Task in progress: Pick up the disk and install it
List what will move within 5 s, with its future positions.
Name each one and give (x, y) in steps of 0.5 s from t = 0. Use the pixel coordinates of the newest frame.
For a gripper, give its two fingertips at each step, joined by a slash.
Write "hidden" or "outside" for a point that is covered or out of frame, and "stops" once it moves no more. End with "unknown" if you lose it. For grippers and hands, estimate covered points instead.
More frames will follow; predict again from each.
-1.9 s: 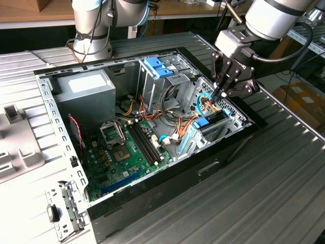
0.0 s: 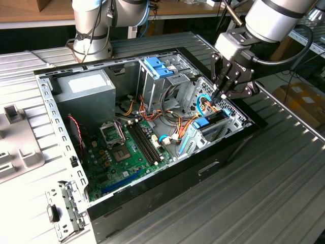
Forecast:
black SATA power connector: (212, 103) (212, 103) (212, 103) (212, 104) (212, 105) (212, 105) (212, 106) (212, 108) (213, 110) (213, 112) (213, 114)
gripper: (219, 97)/(221, 98) (219, 97)/(221, 99) (219, 97)/(221, 99) (219, 98)/(221, 99) (219, 98)/(220, 100) (219, 99)/(220, 100) (219, 100)/(221, 101) (220, 102)/(222, 104) (220, 105)/(221, 107) (220, 107)/(222, 109) (221, 108)/(222, 110)

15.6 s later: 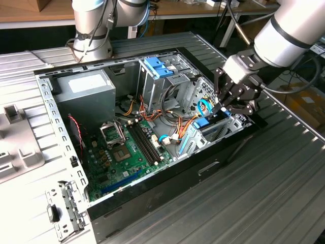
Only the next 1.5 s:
black SATA power connector: (214, 112) (213, 112) (216, 110) (219, 108)

